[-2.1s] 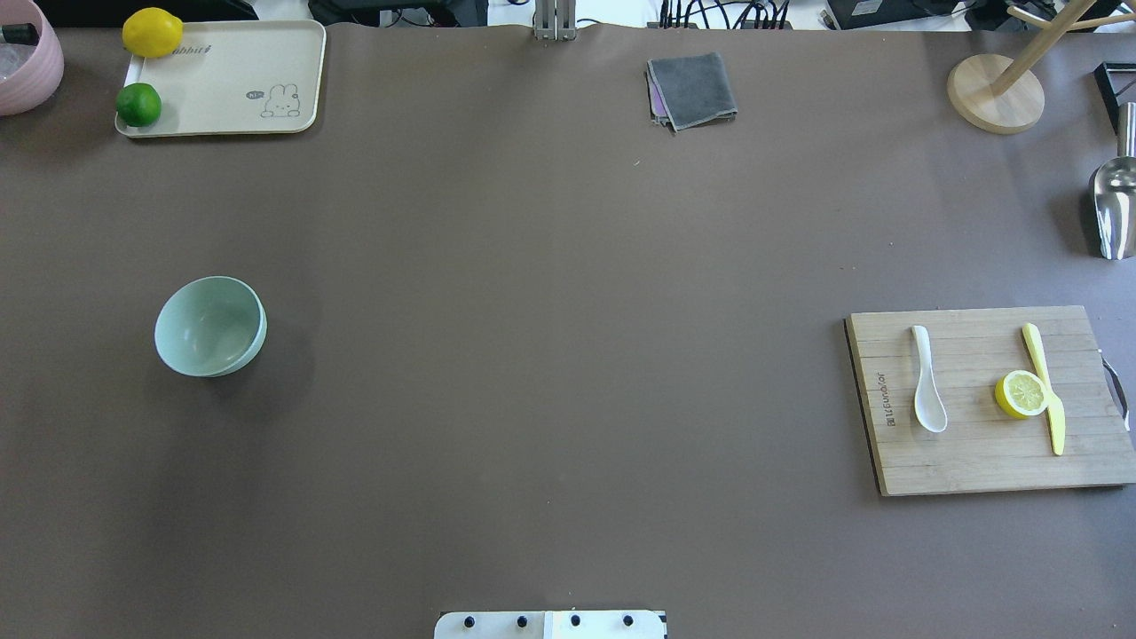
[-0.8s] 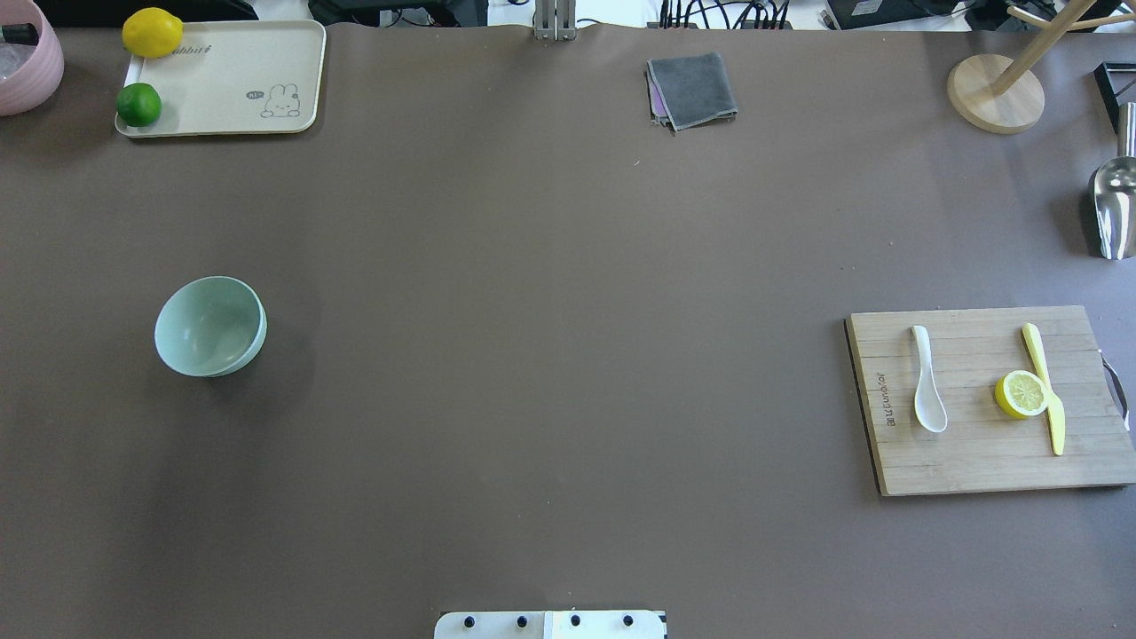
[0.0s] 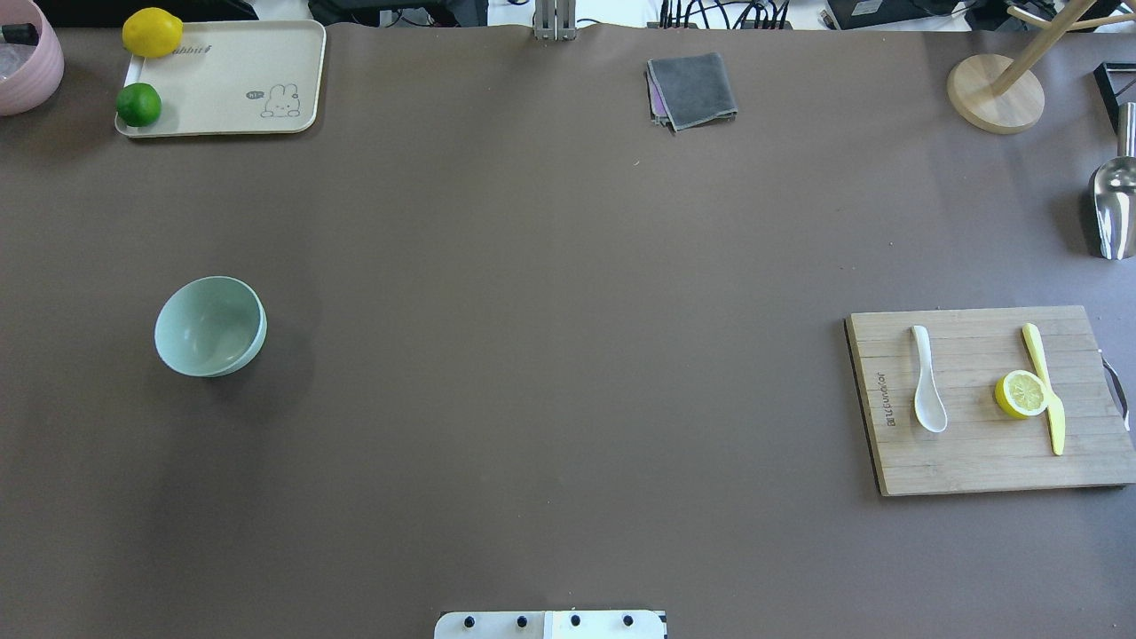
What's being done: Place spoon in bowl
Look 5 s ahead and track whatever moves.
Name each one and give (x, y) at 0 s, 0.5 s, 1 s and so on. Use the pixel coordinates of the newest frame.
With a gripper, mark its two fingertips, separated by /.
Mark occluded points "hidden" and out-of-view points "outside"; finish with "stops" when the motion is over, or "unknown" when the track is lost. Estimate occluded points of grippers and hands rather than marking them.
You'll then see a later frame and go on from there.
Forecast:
light green bowl: (211, 327) (211, 327) (211, 327) (211, 327) (211, 327) (211, 327) (214, 325) (229, 318) (329, 300) (481, 336) (561, 374)
robot's left gripper: outside outside outside outside (65, 291)/(116, 307) (137, 297)/(181, 314) (158, 306)/(191, 318) (184, 308)/(186, 309) (283, 288)/(285, 289) (447, 342)/(450, 342) (515, 376)/(518, 376)
robot's right gripper: outside outside outside outside outside outside outside outside (1092, 319)/outside (1035, 347)/(1098, 352) (988, 367)/(1053, 371)

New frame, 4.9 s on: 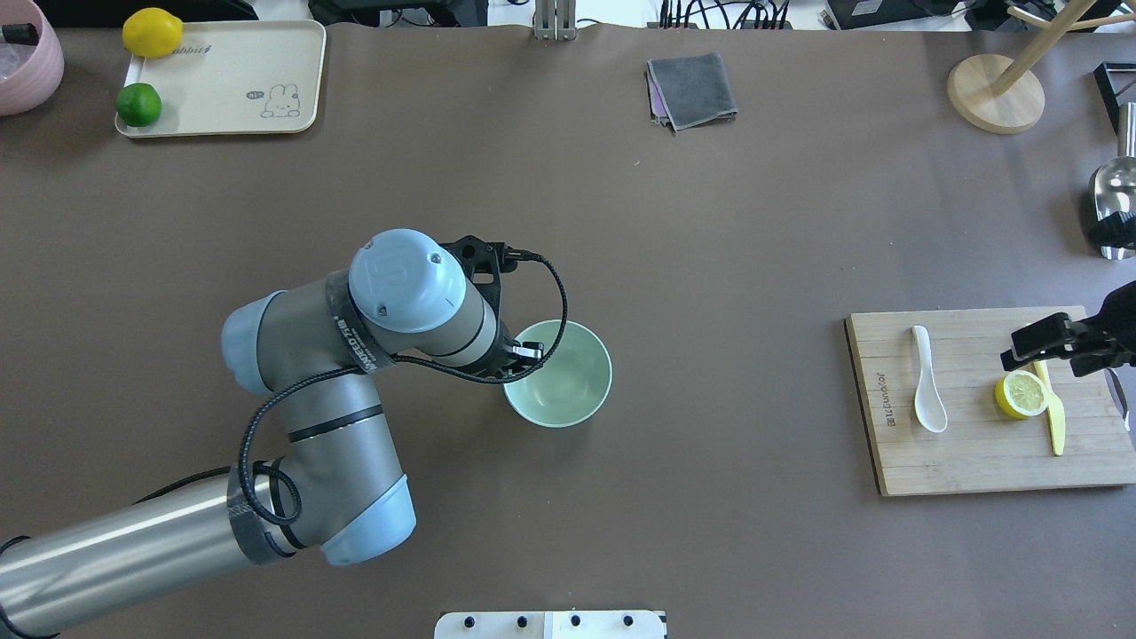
white ceramic spoon: (928, 383) (928, 383) (928, 383) (929, 384) (917, 385) (800, 382) (684, 379) (574, 376) (577, 363) stops
robot's left gripper: (506, 372)/(508, 372) (523, 379)/(526, 379) (525, 378)/(530, 378) (499, 374)/(557, 376) (492, 369)/(559, 371) (385, 341)/(452, 351) (193, 286)/(255, 311) (109, 268)/(171, 297) (104, 269)/(166, 297) (66, 251)/(129, 280) outside
robot's right gripper: (1004, 364)/(1069, 369) (947, 361)/(1012, 365) (910, 349)/(969, 352) (907, 356)/(941, 358) (910, 355)/(922, 356) (833, 338)/(845, 340) (671, 347)/(683, 350) (580, 340)/(592, 345) (579, 313)/(604, 323) (671, 296)/(738, 317) (881, 288)/(953, 295)

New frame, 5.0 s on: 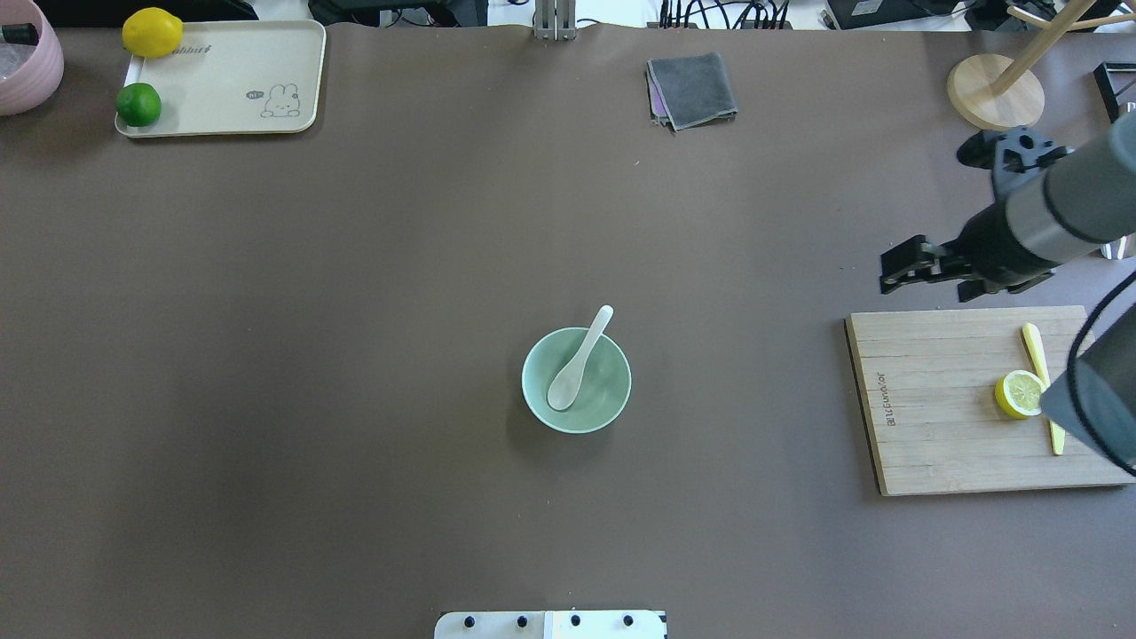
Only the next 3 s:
robot's right gripper: (881, 288)/(953, 295) (1109, 265)/outside outside outside outside stops

